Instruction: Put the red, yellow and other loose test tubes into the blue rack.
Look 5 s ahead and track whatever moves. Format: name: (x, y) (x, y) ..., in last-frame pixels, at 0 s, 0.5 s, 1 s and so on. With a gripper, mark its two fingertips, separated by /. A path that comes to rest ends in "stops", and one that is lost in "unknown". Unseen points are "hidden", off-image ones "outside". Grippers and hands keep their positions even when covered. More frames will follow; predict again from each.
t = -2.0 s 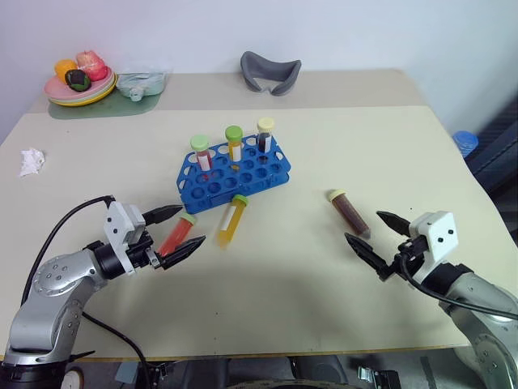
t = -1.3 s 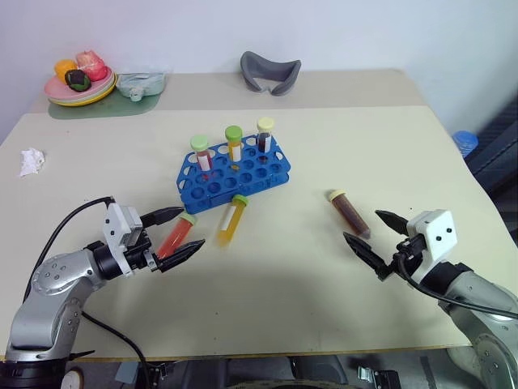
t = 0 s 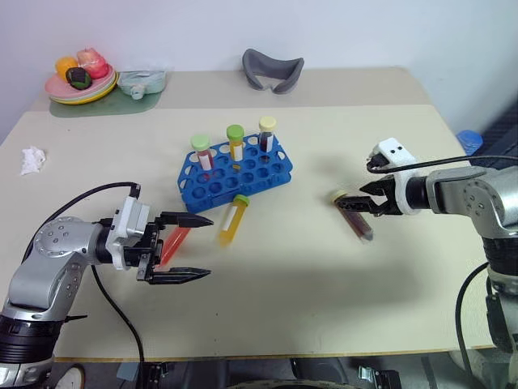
brown test tube with cream cap: (351, 215) (349, 213) (344, 208) (328, 161) (308, 108) (278, 122) (272, 131) (267, 140) stops
yellow test tube with green cap: (233, 221) (230, 221) (226, 222) (224, 222) (224, 222) (224, 222) (221, 223) stops
red test tube with pale green cap: (175, 239) (172, 240) (169, 241) (168, 241) (168, 241) (167, 242) (165, 242) stops
blue test tube rack: (235, 173) (231, 173) (226, 173) (225, 173) (225, 173) (225, 173) (222, 173) stops
left gripper: (215, 223)/(211, 271) (215, 227)/(214, 276) (215, 226)/(215, 275) (215, 222)/(217, 270) (209, 219)/(216, 264) (201, 218)/(212, 262) (199, 216)/(211, 260) stops
right gripper: (335, 202)/(359, 189) (335, 216)/(356, 204) (332, 207)/(345, 200) (316, 156)/(330, 151) (298, 99)/(313, 96) (268, 113)/(284, 110) (264, 122)/(279, 119) (259, 130)/(274, 128) (256, 135)/(277, 130) (253, 141)/(280, 133) (254, 144)/(282, 135)

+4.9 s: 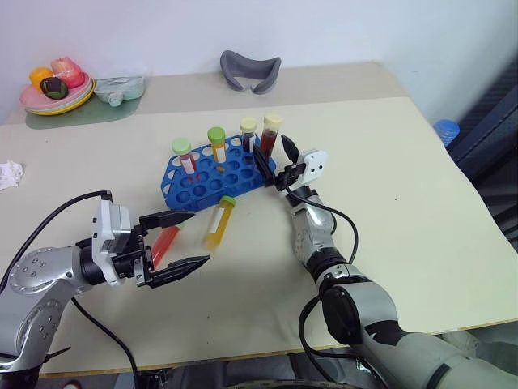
brown test tube with cream cap: (267, 142) (269, 142) (270, 142) (270, 142) (268, 142) (269, 143) (269, 151) (265, 163) (274, 160) stops
yellow test tube with green cap: (219, 223) (220, 223) (221, 223) (222, 223) (221, 223) (222, 223) (225, 224) (225, 224) (232, 222) stops
blue test tube rack: (219, 173) (220, 173) (221, 173) (221, 173) (221, 173) (221, 174) (223, 174) (223, 174) (231, 173) stops
left gripper: (195, 214)/(210, 257) (198, 214)/(212, 257) (201, 215)/(215, 258) (202, 219)/(216, 261) (202, 219)/(216, 261) (202, 218)/(216, 261) (202, 216)/(217, 259) (202, 216)/(217, 258) (200, 206)/(219, 241) (181, 218)/(189, 256) (163, 223)/(165, 263)
right gripper: (253, 143)/(281, 135) (258, 147)/(286, 136) (260, 149)/(286, 137) (256, 147)/(278, 137) (258, 145)/(272, 139) (259, 145)/(273, 139) (260, 154)/(276, 148) (251, 157)/(280, 141) (303, 194)/(331, 173) (311, 220)/(335, 193) (291, 216)/(311, 188)

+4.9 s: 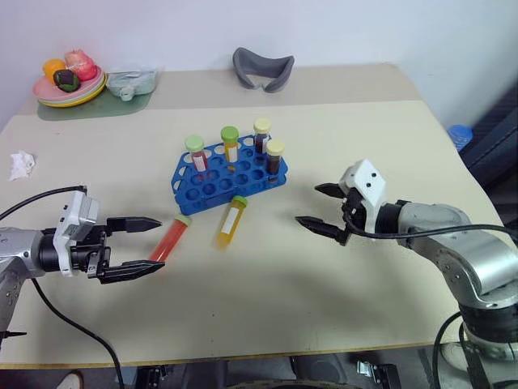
blue test tube rack: (228, 173) (227, 173) (228, 173) (230, 173) (234, 172) (237, 172) stops
left gripper: (163, 224)/(165, 263) (166, 223)/(167, 262) (183, 216)/(187, 253) (188, 204)/(203, 233) (197, 195)/(220, 219) (215, 199)/(240, 216) (228, 193)/(246, 207) (230, 196)/(250, 209) (225, 203)/(247, 216) (229, 209)/(244, 217) (234, 208)/(246, 215)
right gripper: (295, 217)/(314, 187) (277, 211)/(300, 193) (294, 234)/(315, 207) (311, 251)/(322, 207) (310, 247)/(314, 200) (309, 245)/(312, 202) (307, 241)/(312, 197) (306, 242)/(314, 199) (307, 243)/(315, 200) (308, 246)/(317, 202) (309, 247)/(318, 203)

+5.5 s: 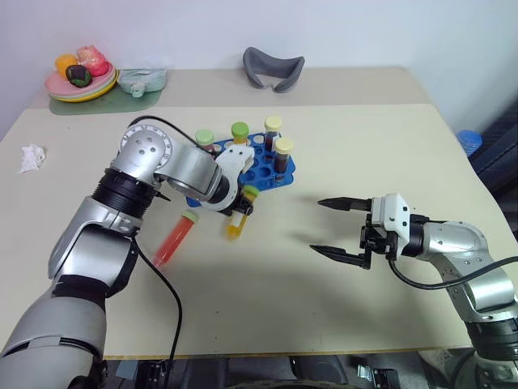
yellow test tube with green cap: (241, 213) (245, 148) (252, 138) (260, 144) (258, 144) (255, 144) (255, 146) (258, 147) (260, 147) (261, 154) (261, 164)
red test tube with pale green cap: (175, 239) (178, 239) (185, 241) (192, 244) (198, 246) (203, 248) stops
left gripper: (238, 204)/(251, 211) (238, 139)/(255, 145) (244, 127)/(263, 135) (254, 134)/(272, 143) (250, 135)/(268, 142) (247, 135)/(265, 141) (246, 138)/(265, 143) (251, 138)/(269, 143) (253, 137)/(270, 143) (253, 146)/(271, 153) (253, 152)/(276, 163)
right gripper: (309, 246)/(317, 203) (302, 225)/(315, 184) (307, 209)/(328, 174) (322, 211)/(347, 180) (331, 214)/(357, 182) (340, 218)/(367, 184) (344, 220)/(373, 186) stops

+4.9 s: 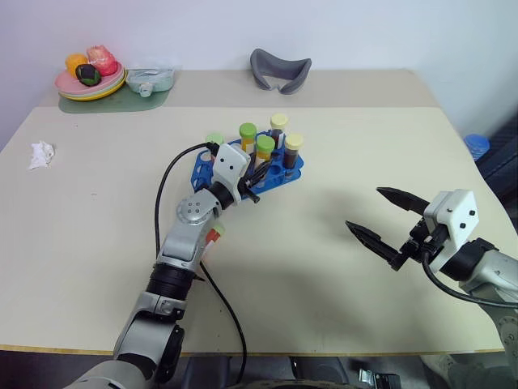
brown test tube with cream cap: (291, 156) (290, 156) (290, 156) (290, 156) (290, 156) (290, 156) (289, 156) (288, 156) (283, 156) (279, 156) (277, 156)
yellow test tube with green cap: (262, 160) (260, 167) (260, 167) (260, 167) (259, 167) (259, 167) (259, 167) (258, 167) (252, 165) (247, 163) (244, 163)
red test tube with pale green cap: (205, 248) (198, 247) (189, 244) (183, 242) (179, 240) (178, 238) (178, 238) (177, 239) (174, 239) stops
blue test tube rack: (246, 170) (246, 170) (246, 170) (246, 170) (245, 170) (245, 170) (245, 170) (244, 170) (239, 167) (236, 165) (234, 165)
left gripper: (254, 154)/(272, 160) (253, 154)/(277, 179) (245, 175)/(260, 205) (234, 190)/(245, 219) (225, 189)/(237, 215) (215, 179)/(230, 204) (213, 182)/(229, 208) (224, 195)/(238, 224) (224, 193)/(238, 220) (204, 182)/(223, 206) (164, 206)/(187, 230)
right gripper: (346, 220)/(376, 189) (342, 219)/(372, 187) (332, 214)/(360, 181) (326, 212)/(354, 180) (324, 213)/(351, 181) (317, 211)/(344, 178) (312, 208)/(338, 175) (314, 211)/(340, 178) (317, 210)/(344, 180) (313, 213)/(339, 182) (302, 215)/(324, 183)

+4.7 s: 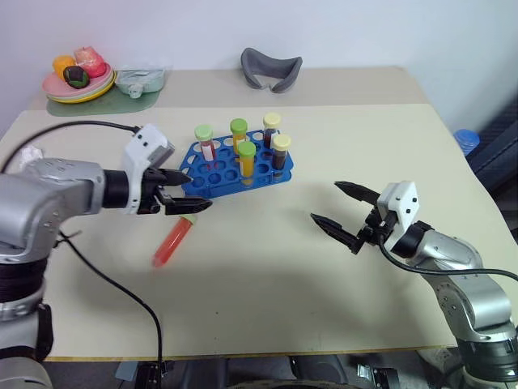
red test tube with pale green cap: (173, 240) (170, 241) (170, 241) (170, 241) (170, 238) (178, 226) (210, 174) (193, 126) (217, 147) (219, 159) (217, 153)
left gripper: (193, 179)/(213, 203) (145, 224)/(170, 249) (149, 218)/(172, 246) (160, 217)/(180, 245) (166, 224)/(181, 241) (175, 219)/(188, 228) (206, 169)/(223, 180) (184, 115)/(207, 121) (208, 136)/(230, 141) (211, 150)/(231, 158) (209, 145)/(229, 151)
right gripper: (310, 214)/(334, 182) (297, 216)/(317, 184) (297, 242)/(309, 201) (302, 259)/(308, 212) (302, 258)/(309, 210) (302, 251)/(309, 205) (302, 243)/(311, 199) (307, 235)/(317, 190) (319, 233)/(332, 190) (319, 231)/(333, 189) (322, 222)/(341, 183)

